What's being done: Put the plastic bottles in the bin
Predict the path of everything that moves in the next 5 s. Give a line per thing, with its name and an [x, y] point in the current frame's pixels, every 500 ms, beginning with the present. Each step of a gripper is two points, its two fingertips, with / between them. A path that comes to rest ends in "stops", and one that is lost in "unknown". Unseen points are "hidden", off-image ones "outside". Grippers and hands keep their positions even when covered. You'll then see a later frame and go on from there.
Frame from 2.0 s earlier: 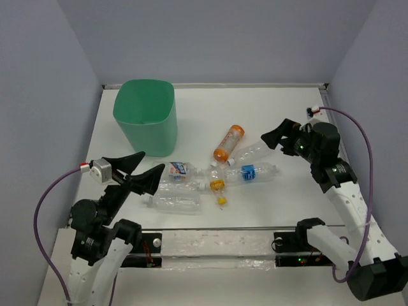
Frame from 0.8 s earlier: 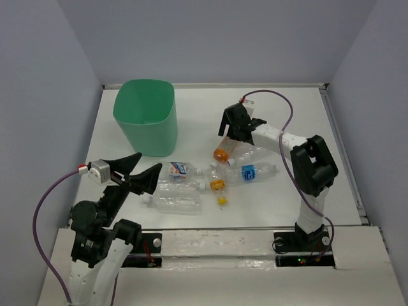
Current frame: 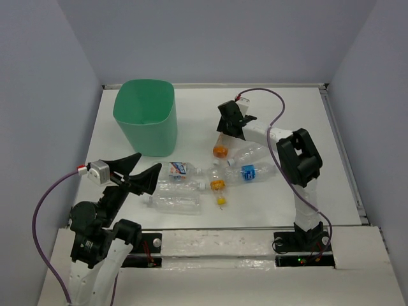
orange-labelled plastic bottle: [224, 142] [222, 106] [174, 65] [148, 88] [147, 115] stops
clear unlabelled plastic bottle: [173, 203] [173, 203] [173, 203] [173, 203] [173, 203] [173, 203] [173, 203] [173, 203] [173, 204] [173, 206] [176, 181]
robot's left gripper: [141, 151]/[161, 161] [130, 150]/[151, 153] [101, 162]/[117, 149] [99, 164]/[115, 150] [99, 164]/[116, 150] [97, 163]/[115, 147] [97, 162]/[115, 147] stops
robot's right gripper: [223, 126]/[235, 130] [222, 87]/[234, 91] [166, 37]/[181, 35] [134, 70]/[153, 60] [166, 103]/[181, 92] [180, 181]/[187, 169] [164, 204]/[170, 187] [163, 210]/[168, 193] [163, 215]/[169, 196] [161, 214]/[165, 201] [162, 186]/[170, 172]

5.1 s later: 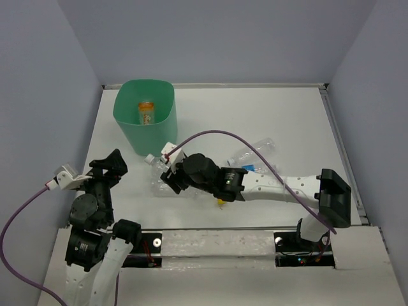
clear unlabelled plastic bottle: [177, 175] [161, 86] [138, 91] hidden hidden hidden hidden hidden hidden hidden hidden
clear unlabelled plastic bottle: [252, 152] [252, 152] [252, 152] [252, 152] [252, 152] [252, 152] [252, 147] [252, 138] [210, 95] [161, 70] [158, 105]
robot's left gripper: [100, 161]/[118, 147] [106, 159]/[124, 148] [110, 157]/[129, 149] [110, 157]/[128, 149] [109, 157]/[128, 148] [110, 157]/[129, 148] [110, 157]/[129, 149] [110, 157]/[129, 149] [108, 157]/[127, 148] stops
robot's right gripper: [164, 177]/[174, 163] [149, 83]/[165, 75] [125, 86]/[146, 75] [186, 86]/[206, 82] [257, 134]/[276, 143] [256, 139]/[273, 150] [251, 139]/[266, 149] [254, 125]/[265, 134] [208, 75]/[222, 77] [143, 58]/[164, 50] [150, 94]/[167, 81]

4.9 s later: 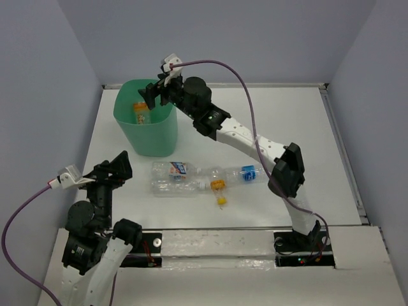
clear unlabelled plastic bottle: [158, 104] [159, 108] [163, 108] [163, 111] [163, 111] [163, 111] [163, 111] [163, 111] [159, 106] stops
clear unlabelled plastic bottle: [177, 187] [177, 187] [177, 187] [177, 188] [175, 190] [172, 182] [165, 106] [143, 76] [138, 118] stops
robot's left gripper: [107, 158]/[125, 149] [104, 158]/[123, 147] [103, 158]/[121, 146] [103, 158]/[121, 146] [102, 158]/[121, 146] [101, 159]/[120, 147] [100, 159]/[119, 147] [105, 158]/[123, 148] [126, 155]/[142, 145] [150, 175]/[164, 161] [160, 171]/[175, 157]
robot's right gripper: [140, 88]/[159, 74] [168, 151]/[178, 134] [164, 190]/[170, 172] [164, 197]/[169, 178] [162, 206]/[166, 187] [162, 196]/[166, 183] [155, 103]/[166, 93] [128, 71]/[142, 61] [151, 99]/[169, 86] [213, 147]/[232, 136] [216, 161]/[232, 150]

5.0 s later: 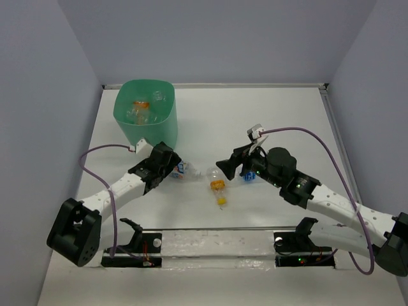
clear bottle with white, blue and orange label: [177, 169] [176, 170] [174, 176] [185, 156] [149, 100] [137, 87] [159, 108] stops
clear bottle with blue label: [251, 173] [251, 173] [251, 173] [251, 173] [251, 173] [251, 173] [251, 173] [251, 173] [256, 171] [261, 164] [210, 98]
robot's left gripper: [160, 171]/[175, 157] [159, 170]/[174, 156] [159, 174]/[171, 163] [171, 160]/[187, 153] [117, 87]/[138, 76] [116, 84]/[134, 76] [114, 83]/[138, 71] [128, 116]/[153, 109] [134, 131]/[158, 127] [129, 132]/[153, 128] [115, 135]/[138, 128]
robot's right gripper: [216, 161]/[232, 150] [215, 167]/[229, 155] [220, 166]/[234, 155] [235, 171]/[251, 164] [240, 178]/[258, 176] [247, 177]/[265, 180] [249, 171]/[270, 177] [249, 164]/[268, 173] [256, 158]/[271, 171] [262, 151]/[274, 161] [209, 78]/[226, 80]

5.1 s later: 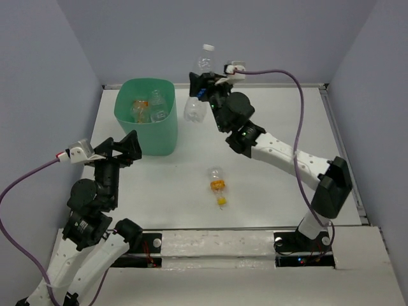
clear bottle with blue label: [201, 85] [142, 69] [139, 99] [139, 101] [142, 100] [142, 100] [142, 100] [142, 100] [144, 100] [149, 99] [150, 99]
small bottle with yellow cap: [217, 185] [217, 185] [217, 185] [217, 185] [217, 185] [216, 183] [204, 158] [189, 125] hidden [126, 99] [128, 104]
robot's left gripper: [113, 135]/[136, 129] [109, 136]/[131, 128] [107, 136]/[129, 128] [127, 133]/[149, 127] [198, 171]/[220, 174] [203, 176]/[224, 178] [207, 168]/[220, 169] [133, 103]/[147, 96] [103, 89]/[118, 81] [111, 90]/[125, 84] [112, 88]/[137, 80]
robot's right gripper: [193, 71]/[211, 71] [126, 60]/[142, 50] [118, 86]/[136, 73] [153, 88]/[175, 75] [241, 134]/[263, 131] [246, 149]/[266, 147] [248, 151]/[267, 149] [245, 153]/[265, 151] [242, 156]/[261, 153] [241, 157]/[259, 153] [239, 158]/[257, 154]

